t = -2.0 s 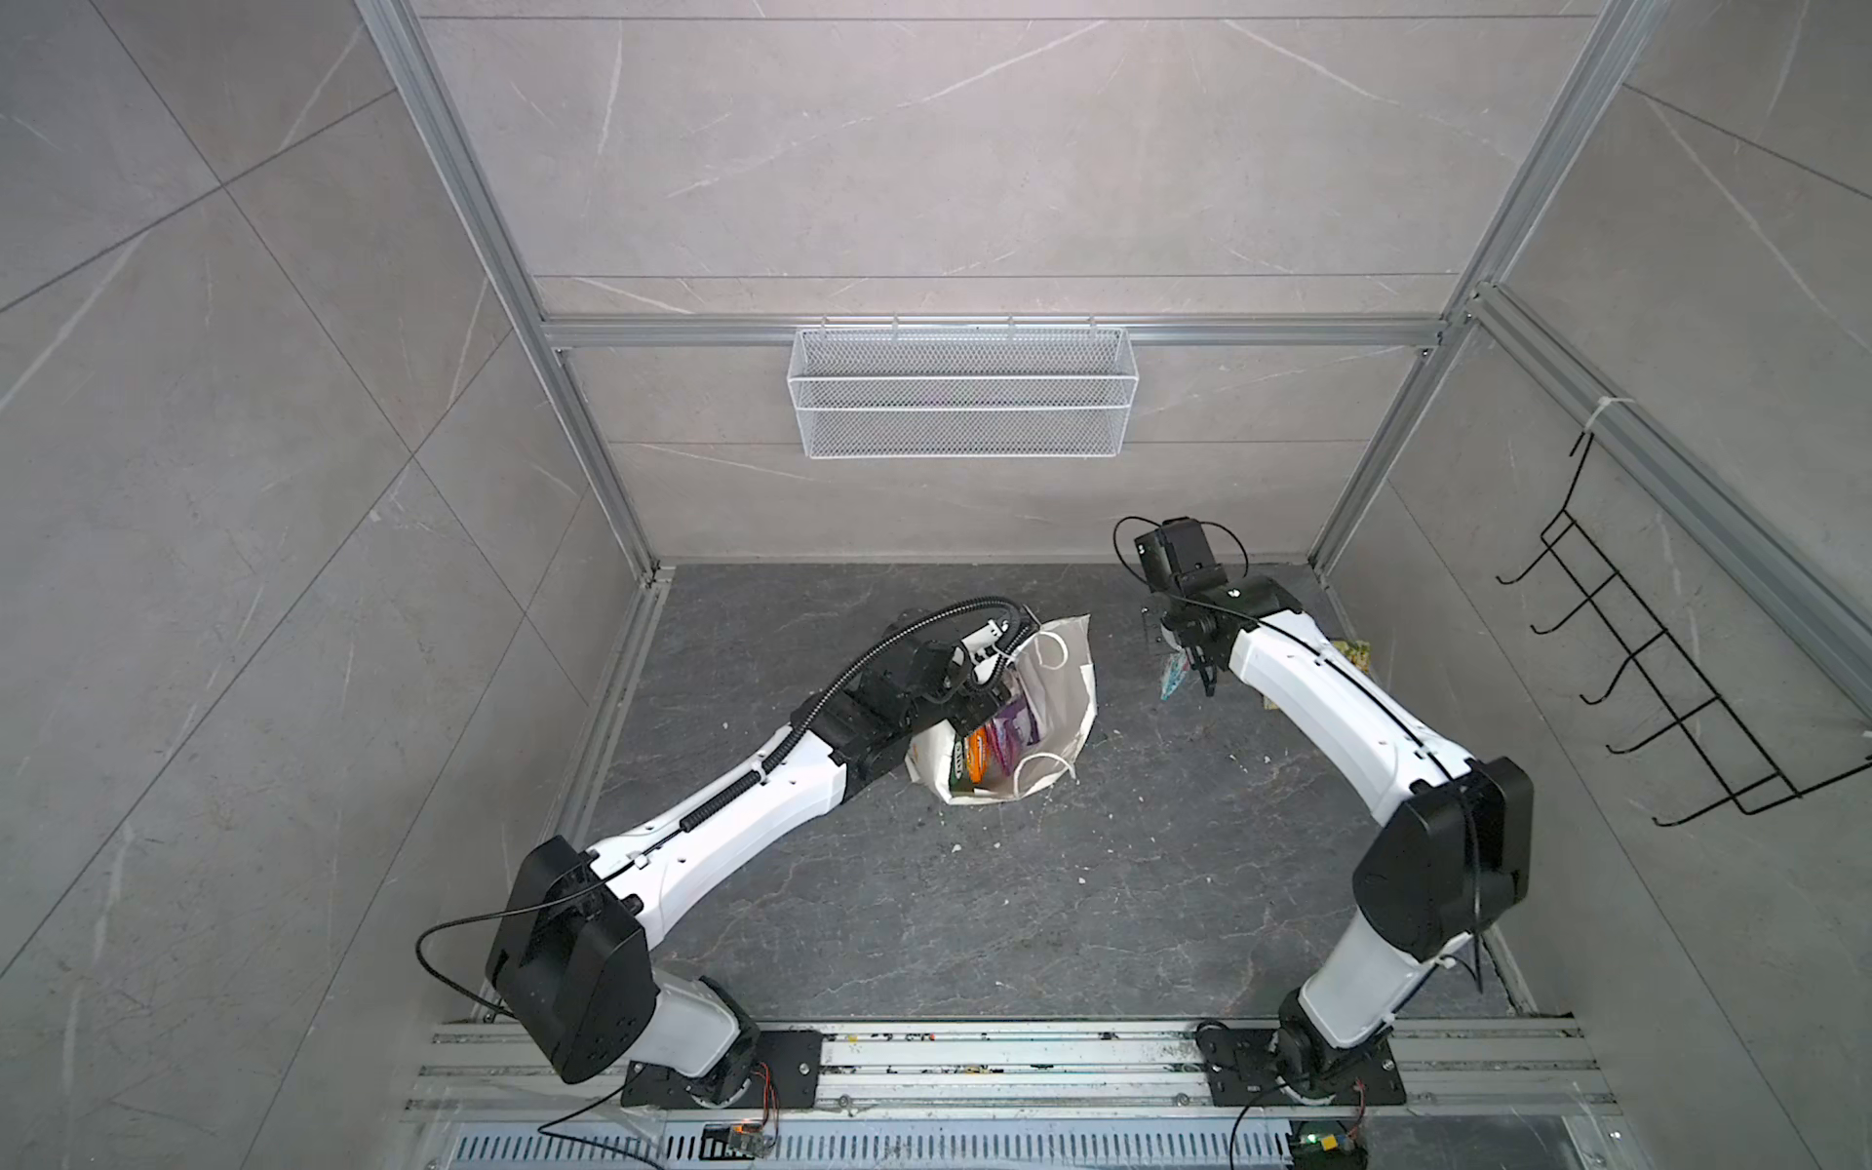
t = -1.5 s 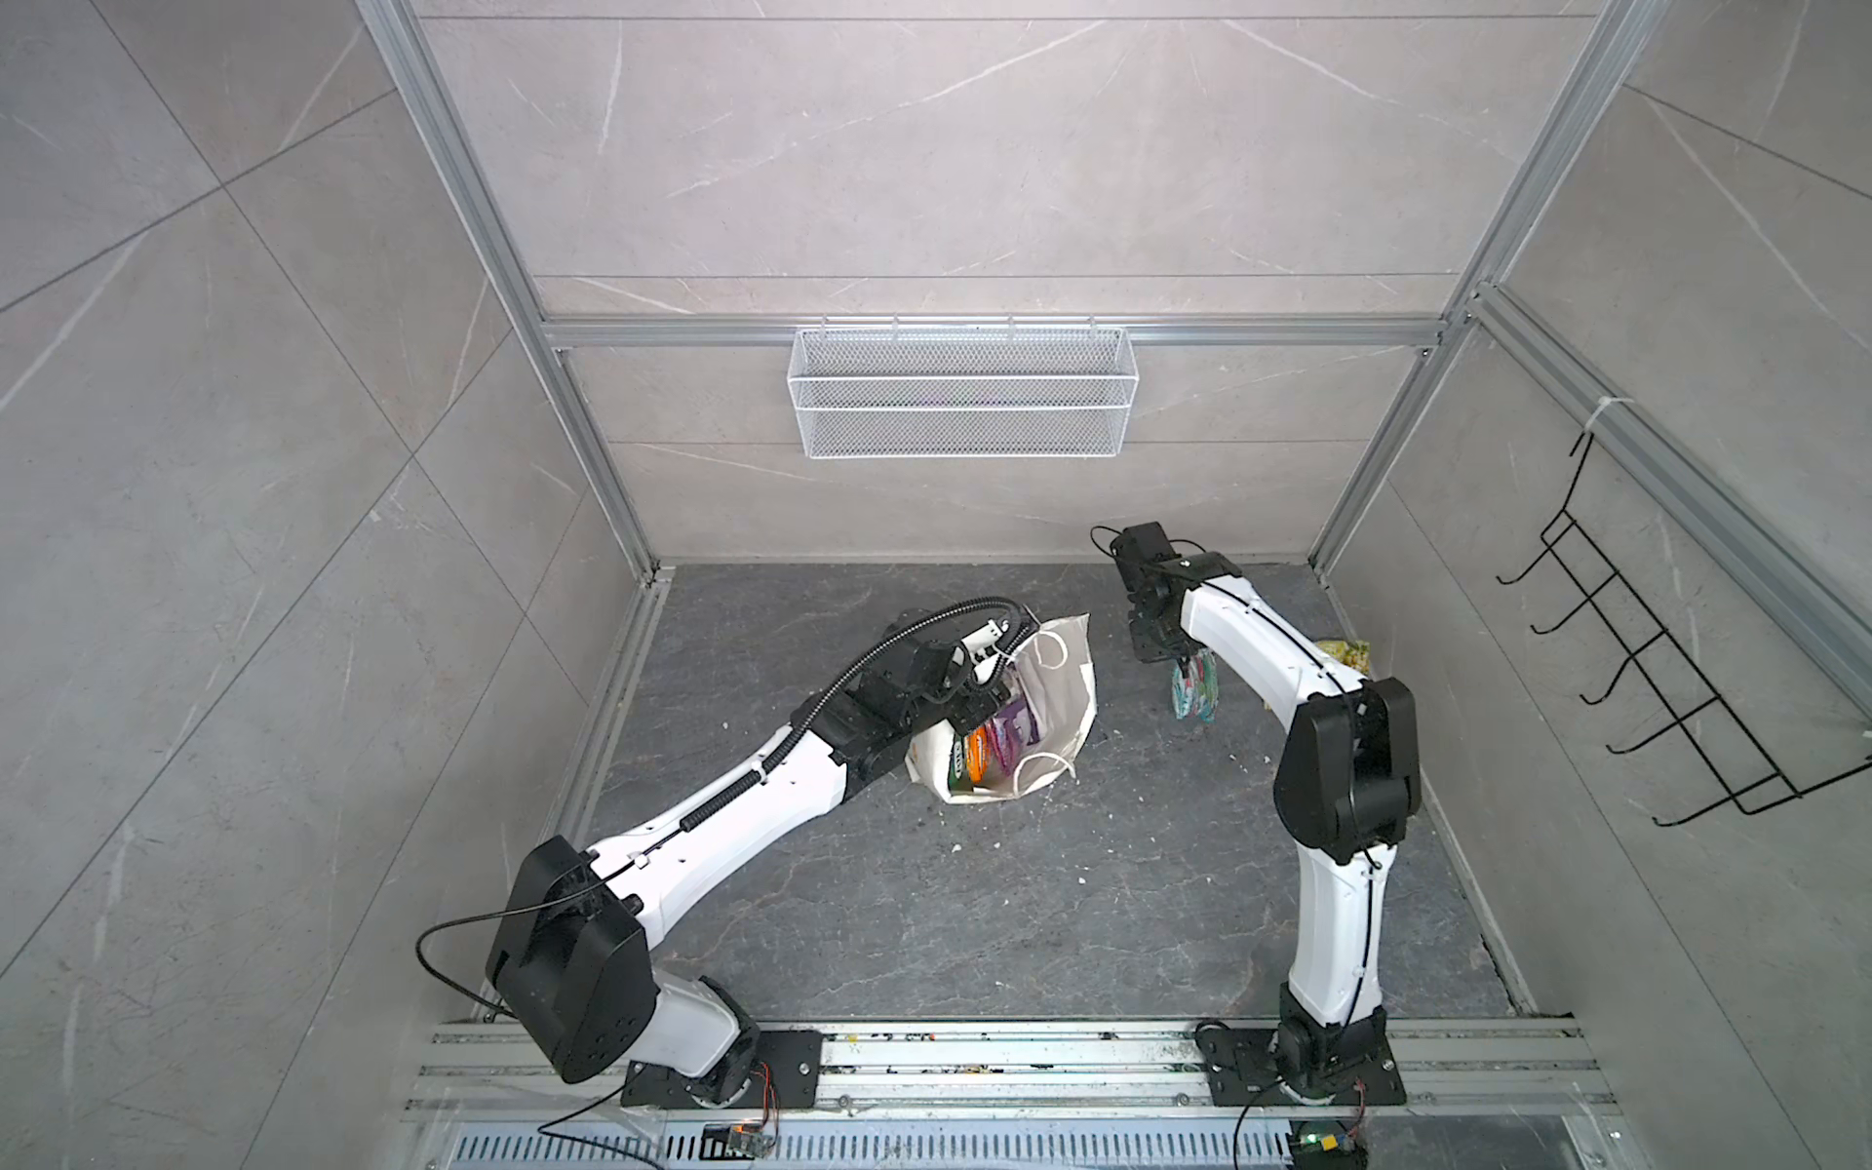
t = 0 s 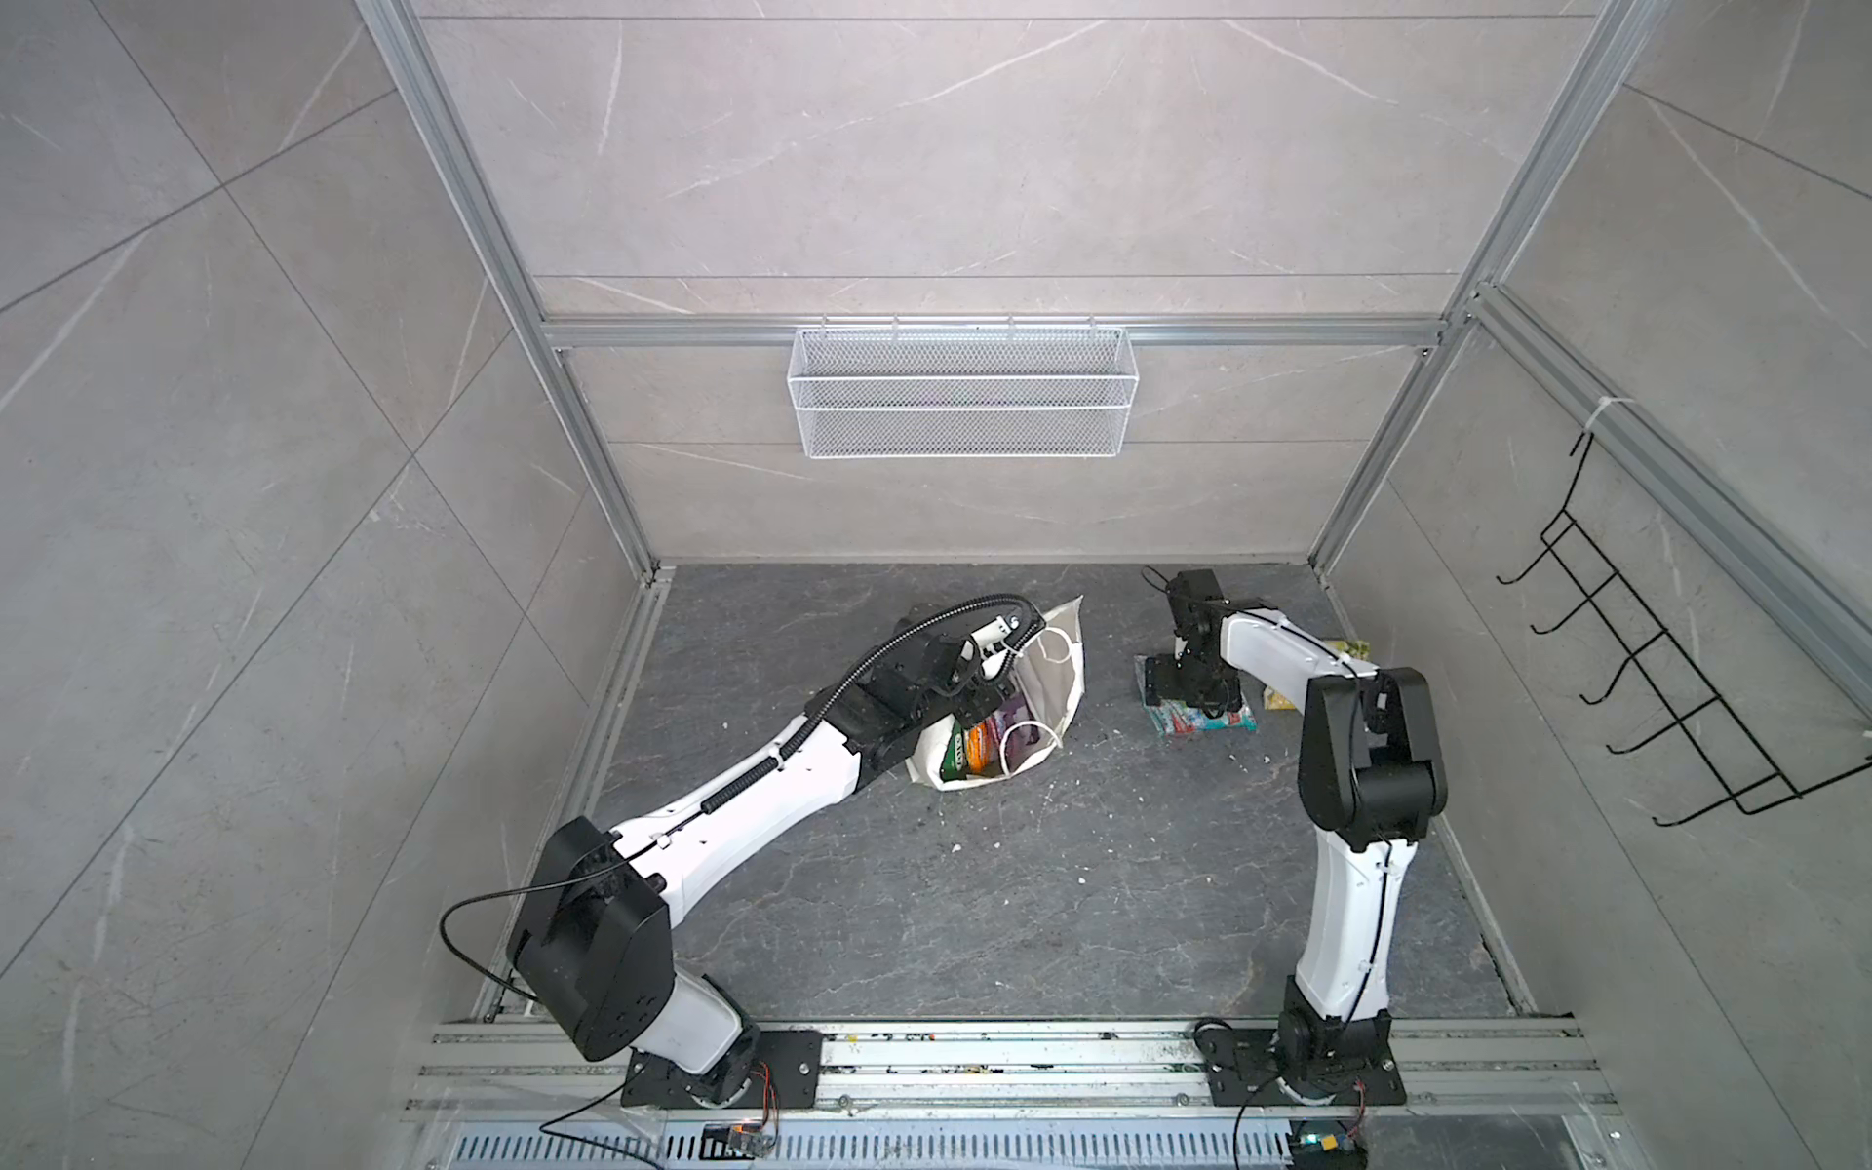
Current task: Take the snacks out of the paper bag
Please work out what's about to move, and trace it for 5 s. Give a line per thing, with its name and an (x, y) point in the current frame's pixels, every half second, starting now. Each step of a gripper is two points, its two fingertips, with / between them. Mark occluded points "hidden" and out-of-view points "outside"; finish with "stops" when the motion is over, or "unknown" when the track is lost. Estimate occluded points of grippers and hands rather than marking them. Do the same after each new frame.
right gripper: (1150, 684)/(1155, 693) (1158, 664)/(1164, 676) (1161, 646)/(1170, 664) (1202, 608)/(1228, 629) (1246, 630)/(1267, 650) (1279, 645)/(1297, 665) (1265, 637)/(1283, 656) (1227, 633)/(1247, 658) (1189, 629)/(1211, 659) (1139, 645)/(1162, 679) (1040, 739)/(1064, 769)

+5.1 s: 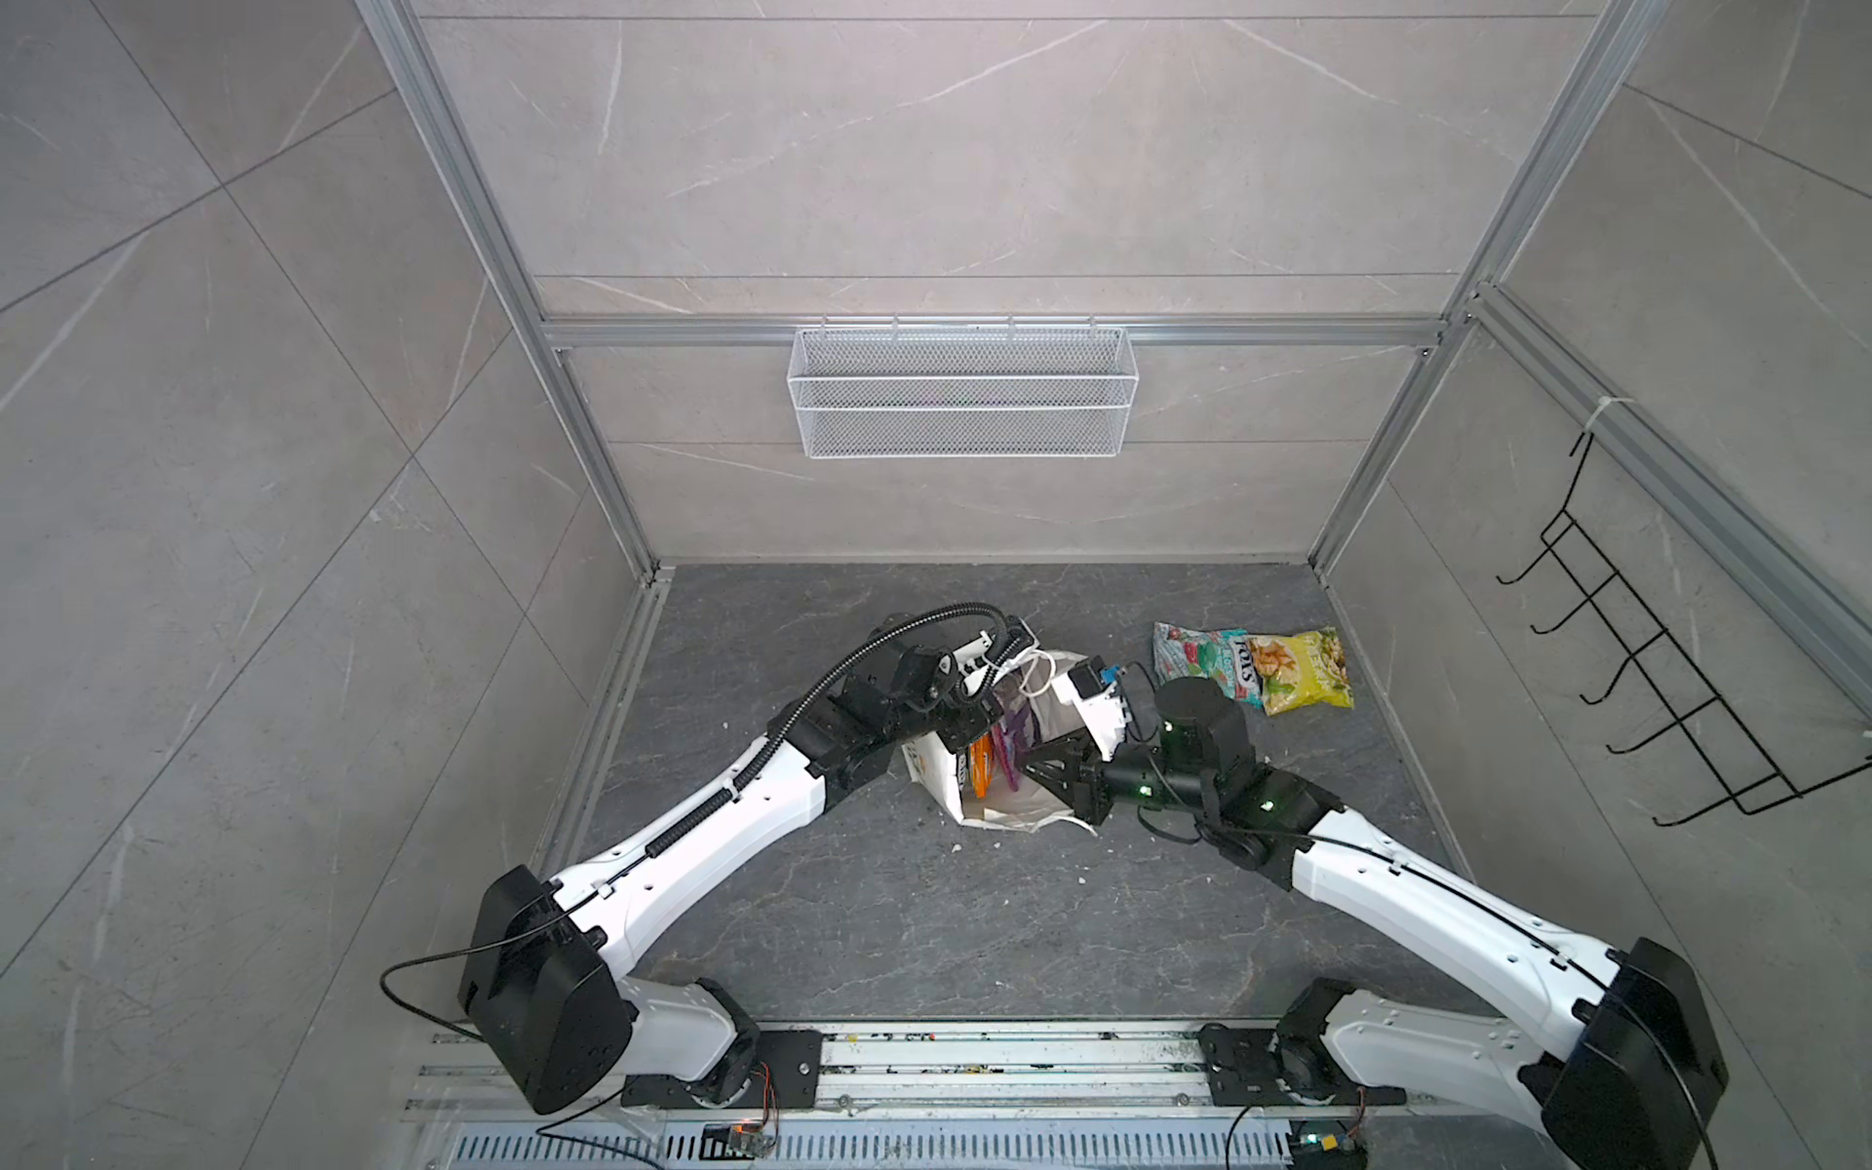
pink-purple candy packet: (1015, 740) (1015, 737) (1012, 732) hidden hidden hidden (1009, 722) (1009, 725) (1014, 728) (1035, 708) (1065, 686)
right gripper: (1021, 758)/(1044, 787) (1009, 752)/(1027, 781) (1009, 752)/(1027, 778) (1002, 742)/(1018, 769) (994, 732)/(1009, 759) (986, 722)/(1000, 749) (1002, 733)/(1011, 746) (1011, 726)/(1017, 738) (1017, 707)/(1023, 717) (1038, 687)/(1042, 696) (1071, 665)/(1074, 674)

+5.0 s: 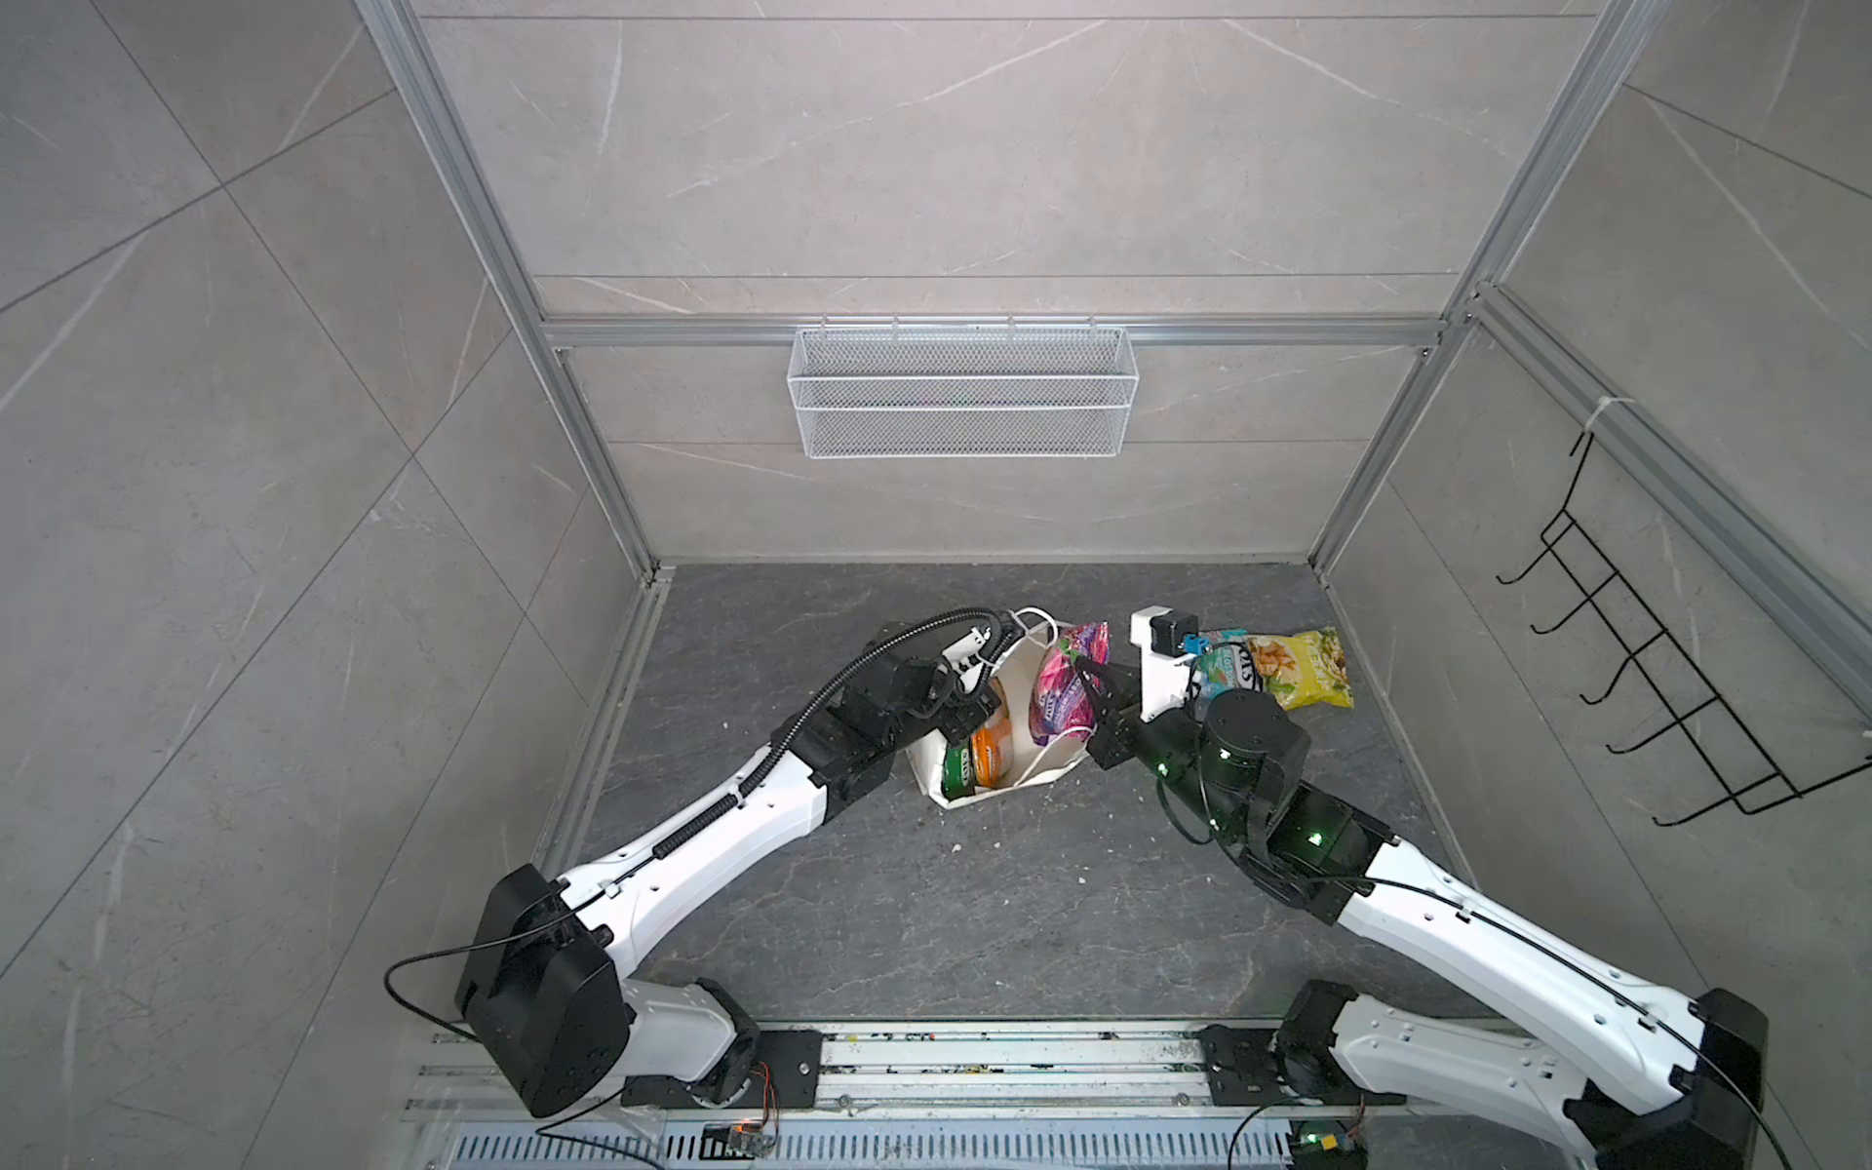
pink-purple candy packet: (1068, 684) (1052, 694) (1058, 685) (1064, 666) (1095, 646) (1169, 582) (1124, 610) (1073, 611) (1097, 625) (1119, 629) (1123, 640)
orange snack packet: (989, 749) (992, 753) (994, 755) (992, 755) (994, 750) (978, 720) stops
green candy packet: (959, 760) (963, 760) (963, 760) (962, 763) (962, 753) (953, 726) stops
left gripper: (980, 711)/(989, 705) (980, 711)/(989, 705) (980, 711)/(989, 705) (980, 711)/(989, 705) (977, 708)/(986, 702) (953, 686)/(962, 681) stops
right gripper: (1073, 664)/(1076, 673) (1053, 675)/(1055, 684) (1064, 672)/(1067, 681) (1078, 647)/(1081, 656) (1102, 626)/(1105, 635) (1174, 556)/(1177, 565) (1127, 588)/(1130, 597) (1076, 595)/(1079, 604) (1100, 607)/(1103, 616) (1127, 608)/(1130, 617) (1148, 619)/(1154, 628)

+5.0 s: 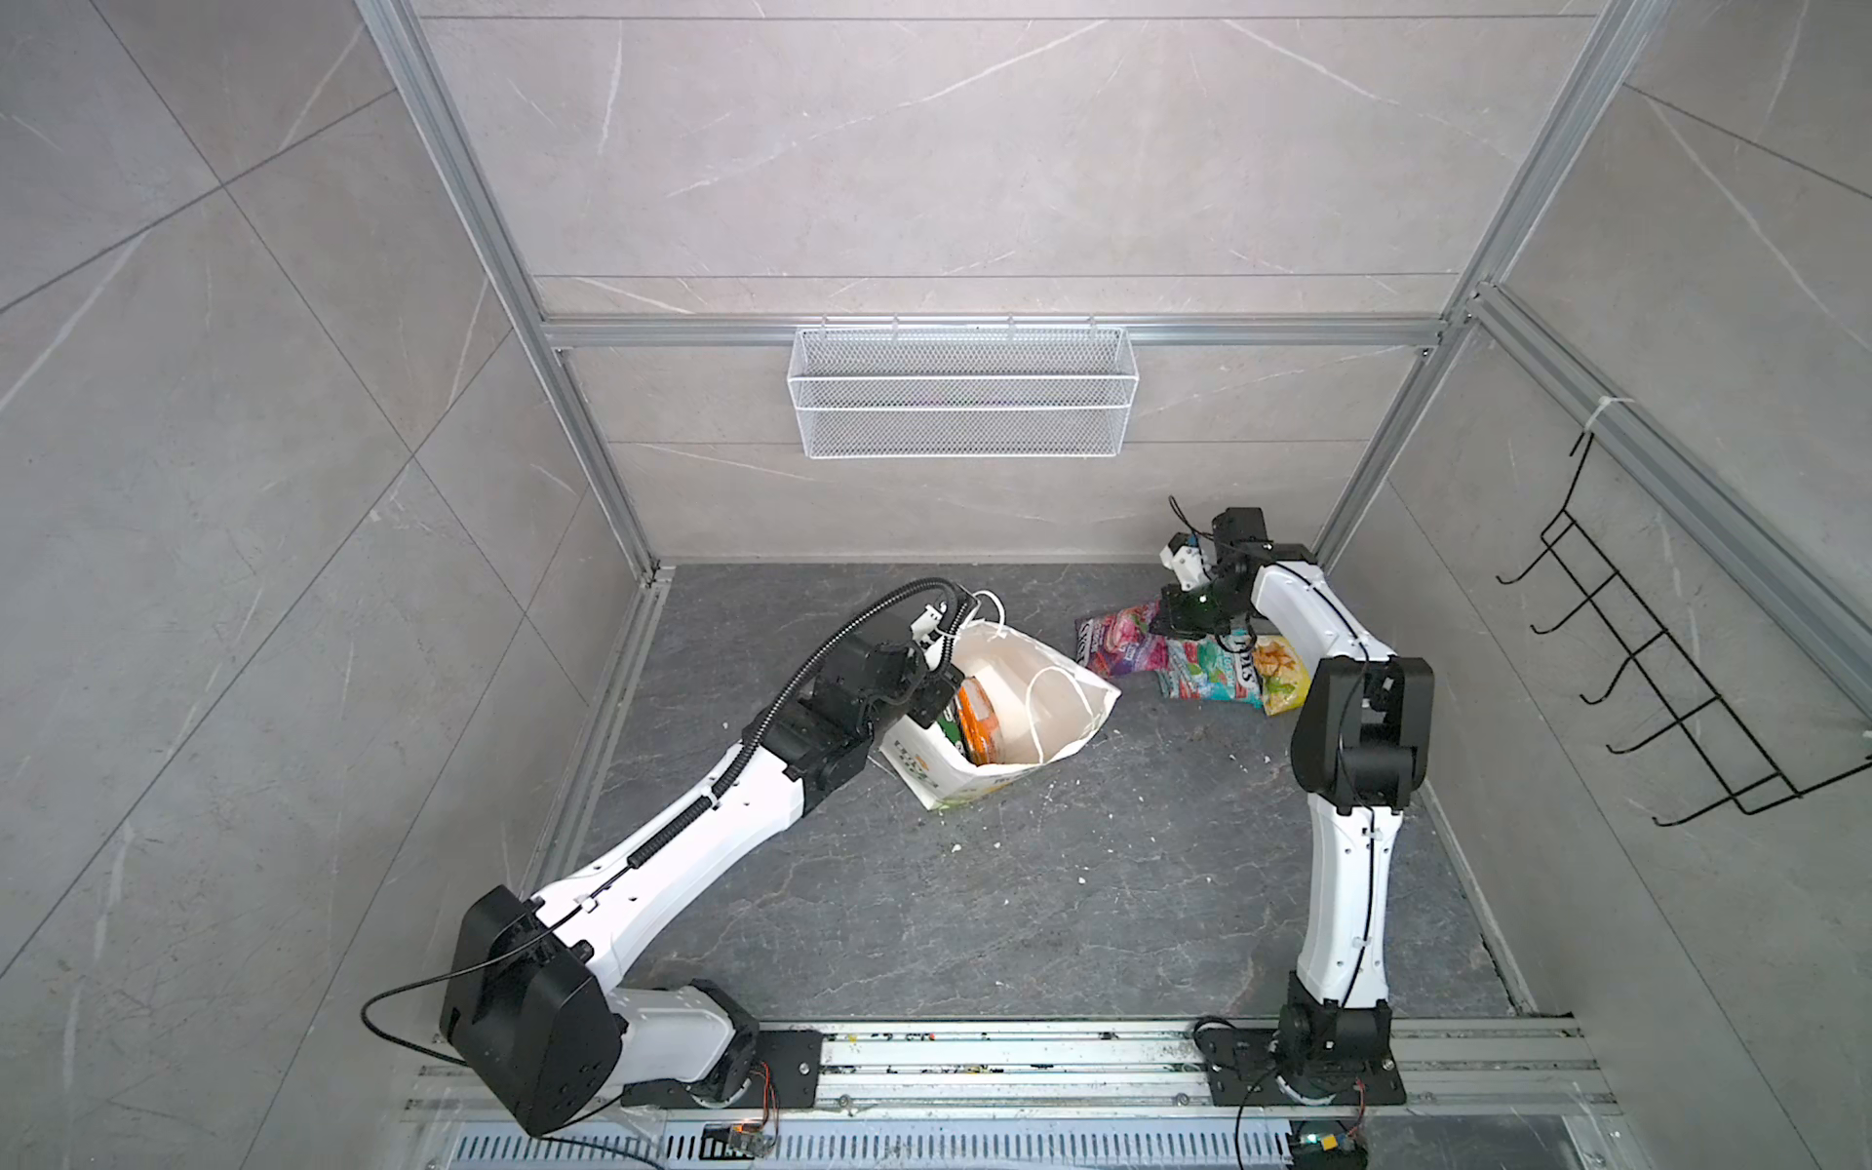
white paper bag: (994, 714) (994, 714) (994, 714) (994, 714) (994, 714) (994, 714) (994, 714) (994, 714) (994, 714) (984, 711) (956, 689)
right gripper: (1150, 620)/(1155, 629) (1129, 625)/(1137, 633) (1125, 620)/(1138, 628) (1085, 619)/(1100, 639) (1070, 625)/(1088, 648) (1068, 631)/(1092, 654) (1070, 635)/(1096, 658) (1073, 605)/(1108, 620) (1123, 641)/(1136, 674) (1044, 780)/(1053, 809) (980, 755)/(987, 782)

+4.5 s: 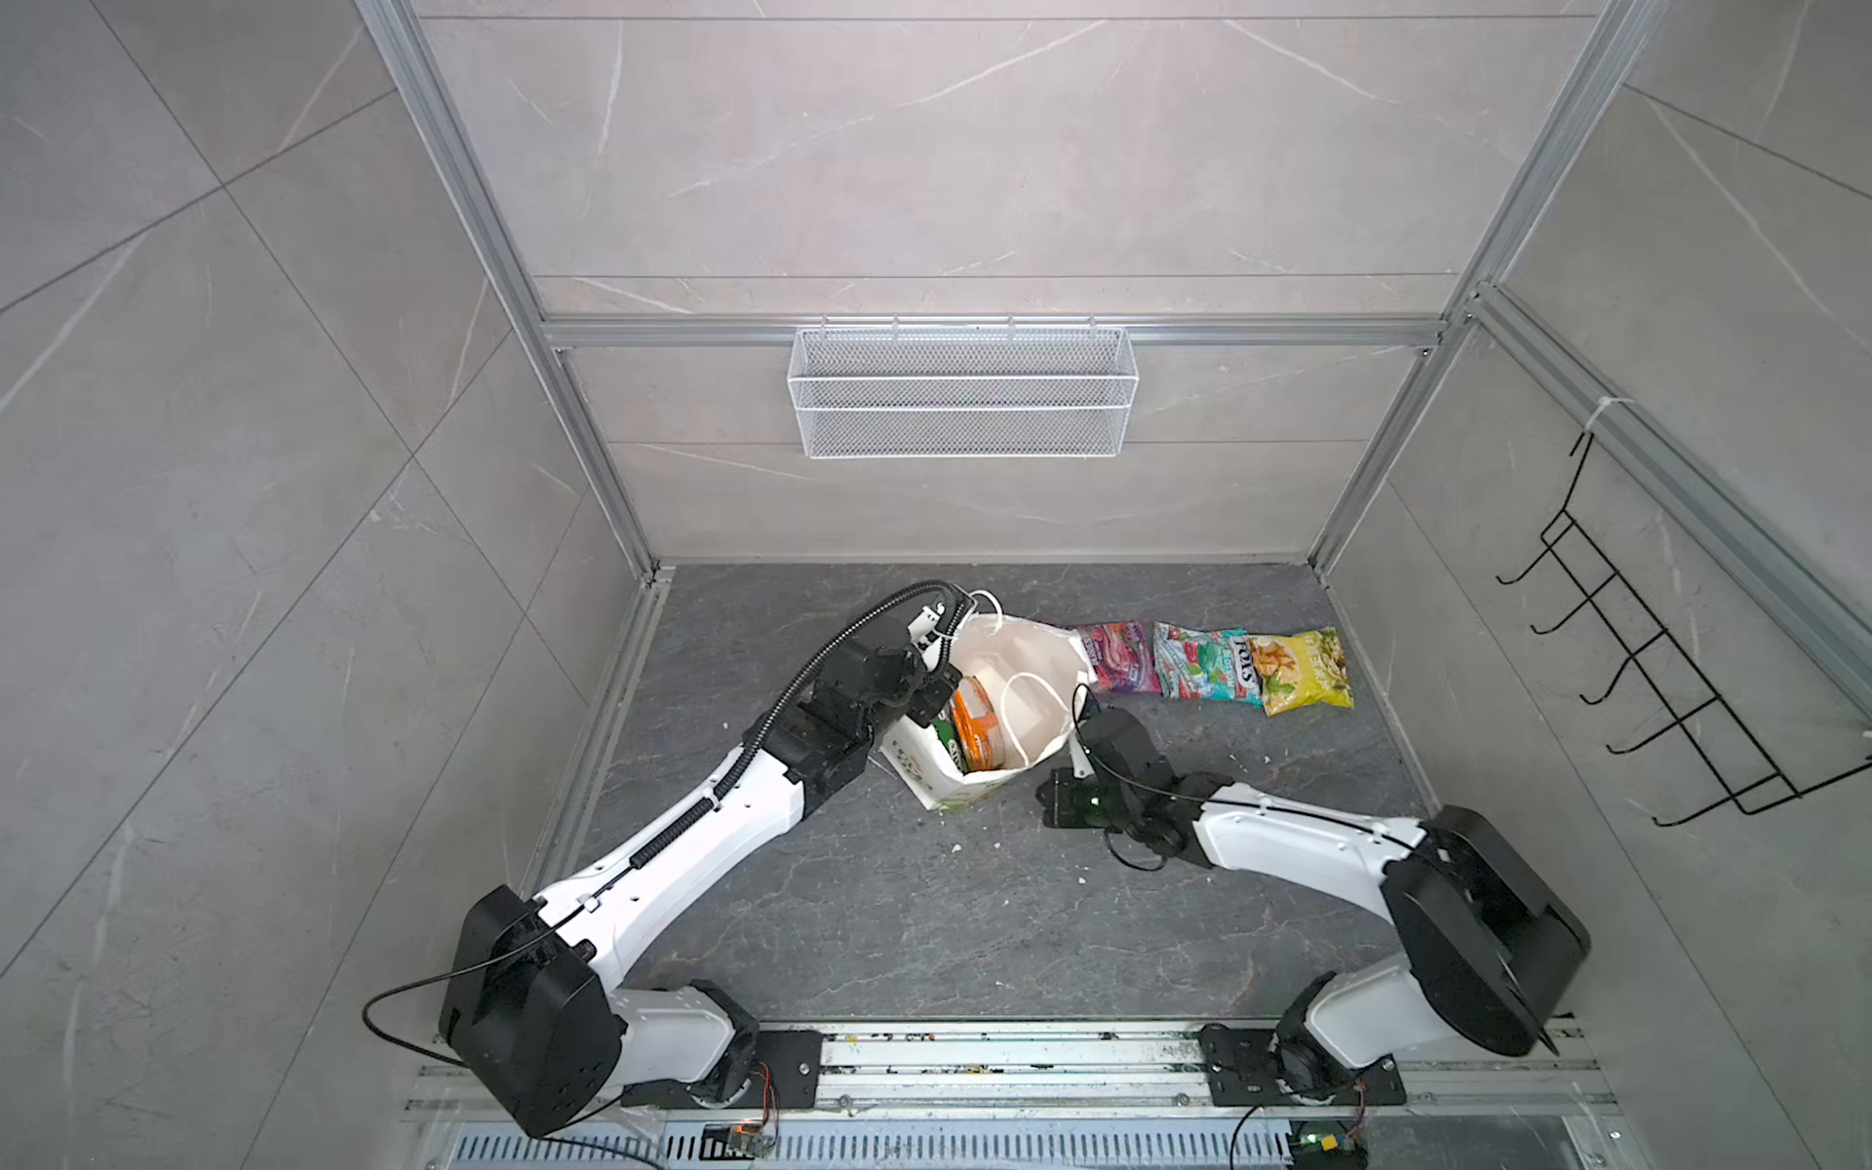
white paper bag: (983, 711) (954, 688) (945, 689) (949, 705) (950, 720) (955, 729) stops
right gripper: (1038, 790)/(1047, 819) (976, 752)/(982, 779) (979, 767)/(999, 816) (998, 753)/(1026, 810) (1000, 696)/(1024, 742) (1003, 731)/(1033, 770) (1000, 728)/(1024, 763) (989, 710)/(1004, 747) (981, 700)/(991, 737) (981, 700)/(992, 734) (999, 690)/(1007, 721)

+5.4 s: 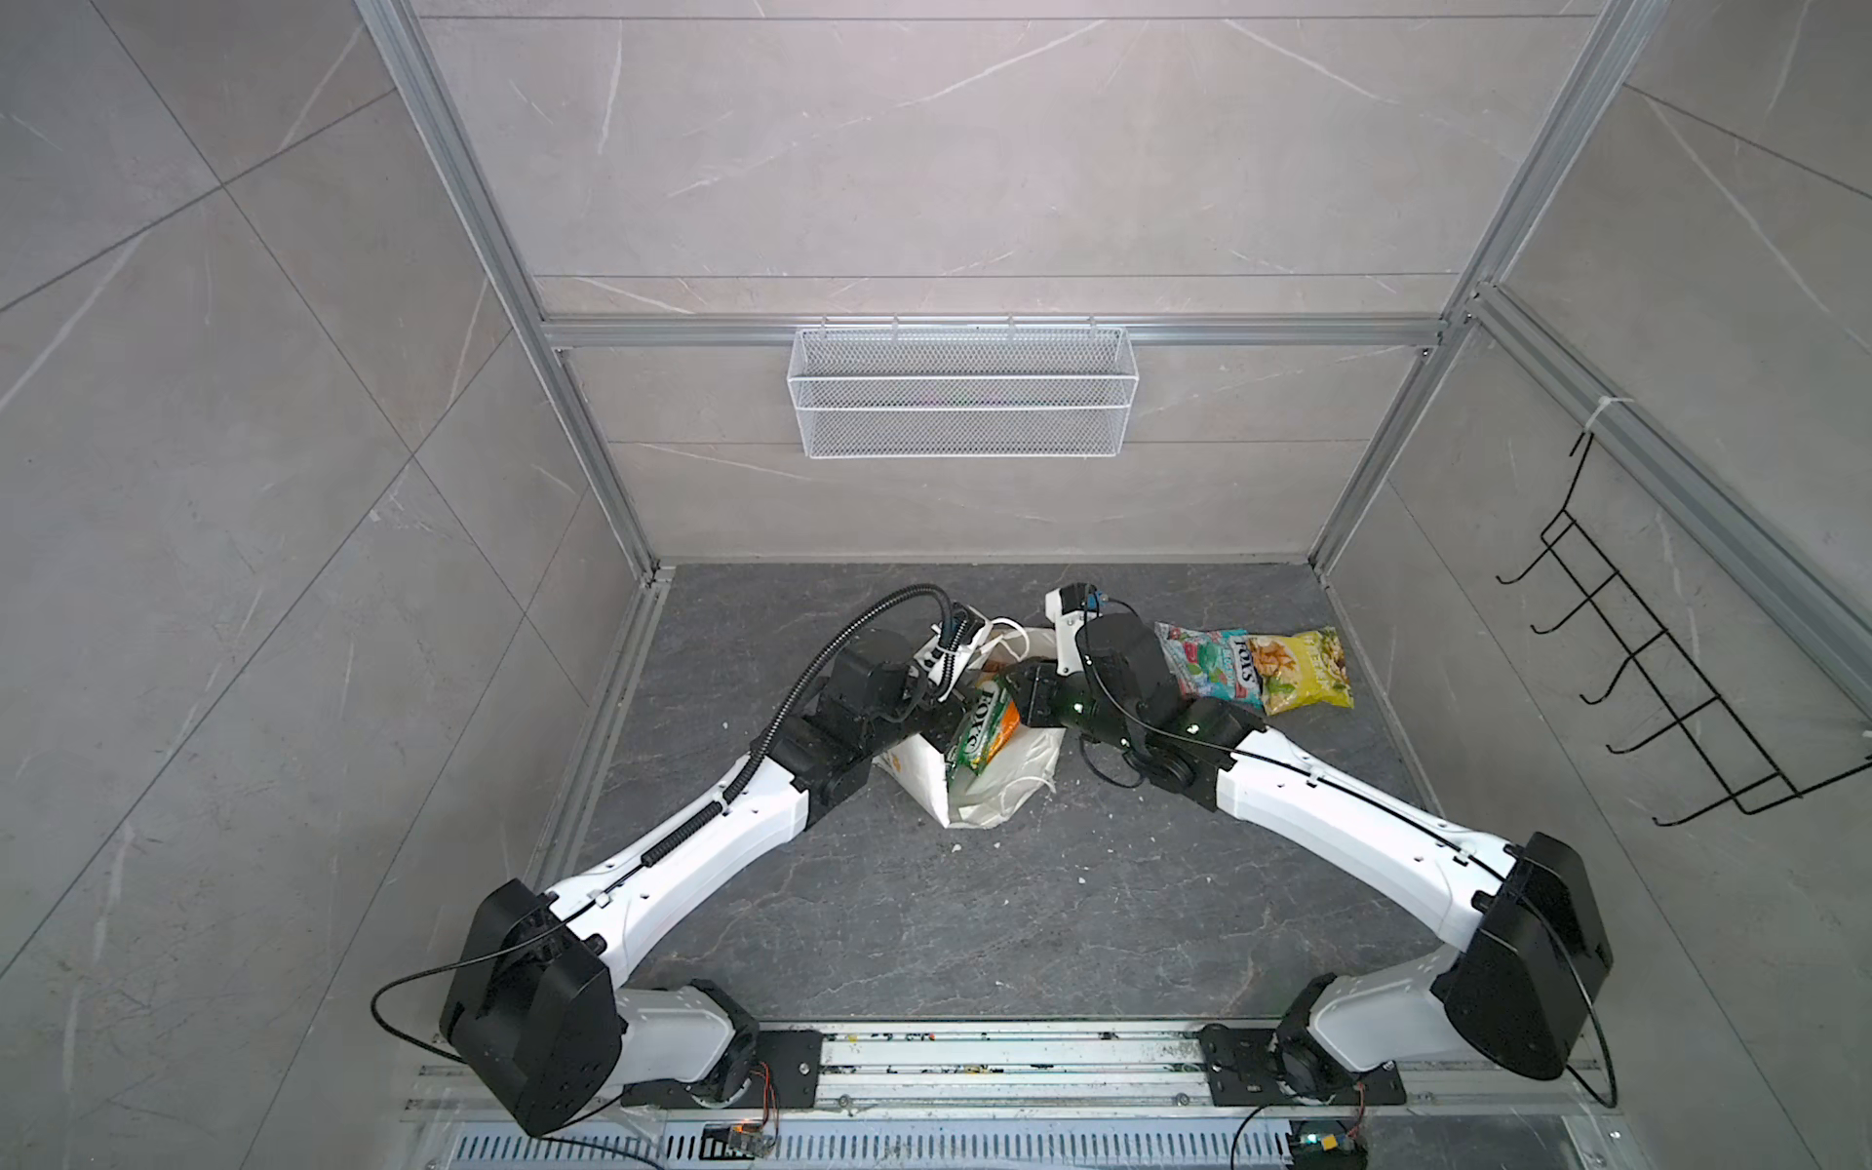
green candy packet: (977, 722) (977, 720) (975, 720) (974, 720) (974, 723) (974, 725) (978, 723) (978, 717) (986, 705) (1000, 694) (1011, 685)
right gripper: (1006, 679)/(1021, 717) (992, 720)/(1002, 758) (977, 725)/(987, 760) (967, 710)/(978, 743) (973, 708)/(983, 741) (979, 705)/(988, 740) (976, 701)/(987, 732) (970, 701)/(980, 721) (983, 702)/(990, 715) (1002, 695)/(1008, 707) (1009, 679)/(1015, 691)

